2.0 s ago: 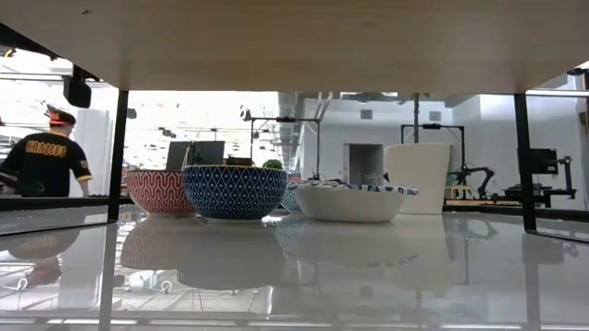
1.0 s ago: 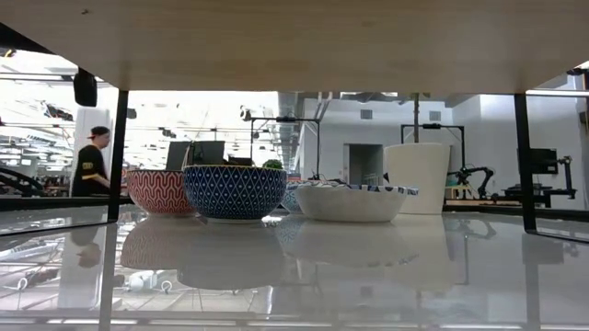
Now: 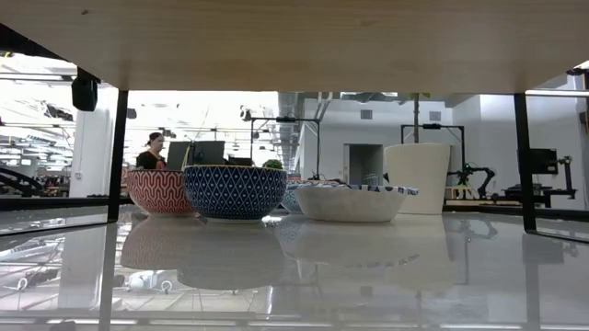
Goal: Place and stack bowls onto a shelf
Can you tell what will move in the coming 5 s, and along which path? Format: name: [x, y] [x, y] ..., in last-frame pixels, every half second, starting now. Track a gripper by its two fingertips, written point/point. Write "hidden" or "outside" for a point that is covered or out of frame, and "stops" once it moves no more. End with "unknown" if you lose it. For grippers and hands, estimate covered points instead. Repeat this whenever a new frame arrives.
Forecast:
left gripper: [147, 75]/[147, 63] [147, 75]/[147, 63] [147, 75]/[147, 63] [147, 75]/[147, 63] [147, 76]/[147, 63] [146, 77]/[147, 64] [146, 79]/[147, 65] [142, 85]/[145, 70] stops
right gripper: outside outside outside outside outside outside [393, 127]/[416, 131] [393, 170]/[418, 175] [392, 198]/[417, 203] outside outside

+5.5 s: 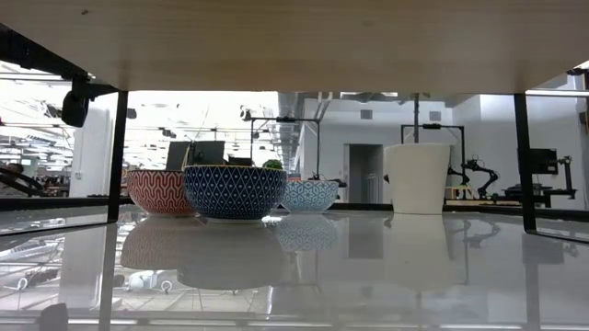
left gripper: [141, 87]/[144, 73] [141, 86]/[144, 71] [142, 87]/[145, 73] [145, 89]/[149, 74] [147, 90]/[150, 74] [147, 91]/[151, 74] [147, 91]/[151, 74] [146, 91]/[151, 74] [146, 95]/[150, 78] [145, 100]/[149, 83] [144, 105]/[148, 87]

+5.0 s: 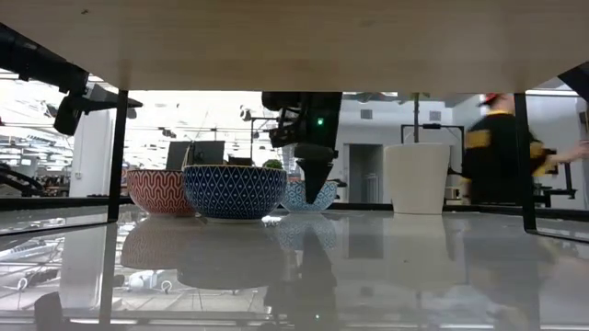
light blue patterned bowl: [306, 196] [315, 187] [318, 90] hidden hidden hidden hidden hidden hidden hidden hidden
left gripper: [144, 105]/[148, 87] [144, 105]/[148, 87] [144, 105]/[148, 87] [144, 105]/[149, 88] [144, 108]/[149, 90] [142, 111]/[148, 93] [141, 115]/[147, 97] [140, 117]/[146, 100] stops
right gripper: [308, 201]/[310, 204] [308, 190]/[310, 192] [312, 90]/[314, 92] outside outside outside outside outside outside outside outside

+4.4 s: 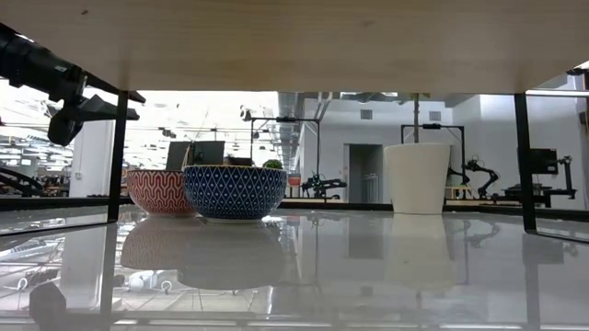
left gripper: [140, 118]/[146, 101] [139, 118]/[146, 102] [139, 119]/[145, 102] [139, 119]/[145, 102] [136, 125]/[142, 110] [130, 135]/[138, 121] [127, 138]/[136, 124] [124, 141]/[134, 128] stops

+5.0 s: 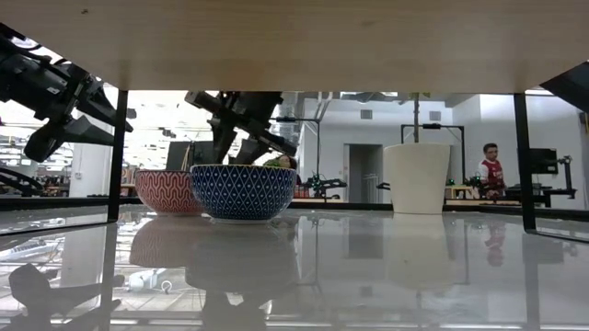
red patterned bowl: [176, 192] [176, 185] [177, 174] [224, 74] hidden hidden hidden hidden hidden hidden hidden
navy diamond-patterned bowl: [243, 193] [255, 193] [264, 193] stops
right gripper: [212, 177]/[227, 182] [211, 184]/[220, 187] [213, 182]/[217, 184] [258, 79]/[262, 81] outside outside outside outside outside outside outside

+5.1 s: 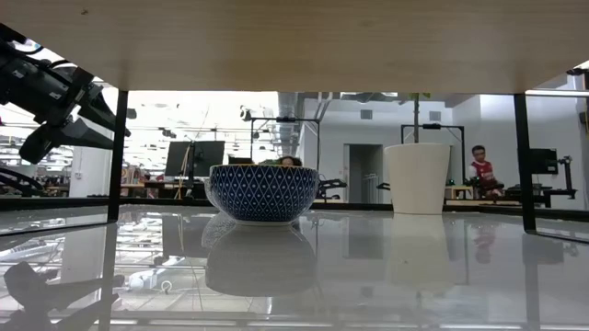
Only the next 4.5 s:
navy diamond-patterned bowl: [264, 193] [264, 193] [264, 193] [264, 193] [264, 193] [264, 193] [264, 193] [264, 193] [266, 193] [285, 181]
right gripper: outside outside outside outside outside [254, 103]/[266, 116] [264, 135]/[273, 145] [276, 175]/[283, 182] [281, 190]/[285, 193] [296, 178]/[300, 181]

